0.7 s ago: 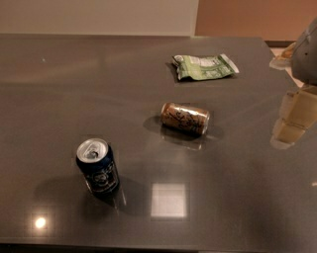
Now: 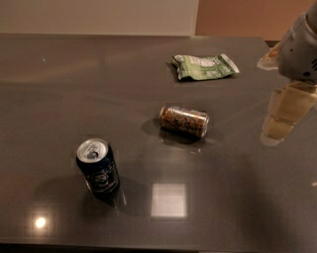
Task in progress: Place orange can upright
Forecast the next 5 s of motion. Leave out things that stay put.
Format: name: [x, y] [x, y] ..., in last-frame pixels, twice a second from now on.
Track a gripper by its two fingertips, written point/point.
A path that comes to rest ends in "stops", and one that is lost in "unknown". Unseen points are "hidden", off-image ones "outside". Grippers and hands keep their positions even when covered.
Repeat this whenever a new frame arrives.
orange can: [184, 122] [184, 122] [184, 122] [185, 120] [185, 121] [187, 123] [197, 126] [207, 121] [211, 111] [205, 108] [197, 114]
robot gripper: [269, 142]/[260, 66] [232, 139]/[231, 67] [195, 136]/[202, 69] [177, 142]/[186, 79] [170, 147]/[179, 87] [171, 148]/[180, 95] [183, 143]/[190, 109] [192, 135]/[198, 111] [195, 124]/[200, 101] [188, 119]/[193, 96] [179, 121]/[183, 96]

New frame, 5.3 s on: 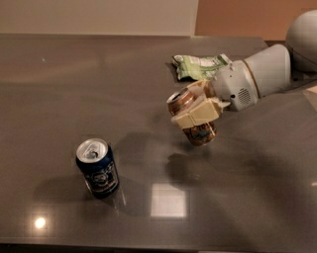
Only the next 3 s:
orange can: [192, 117] [190, 119] [188, 122] [186, 121] [185, 120] [186, 123] [187, 126]
robot gripper: [174, 121]/[179, 97] [173, 120]/[177, 97] [173, 121]/[177, 98] [172, 122]/[176, 97] [171, 123]/[176, 95] [173, 127]/[177, 97] [174, 134]/[177, 101]

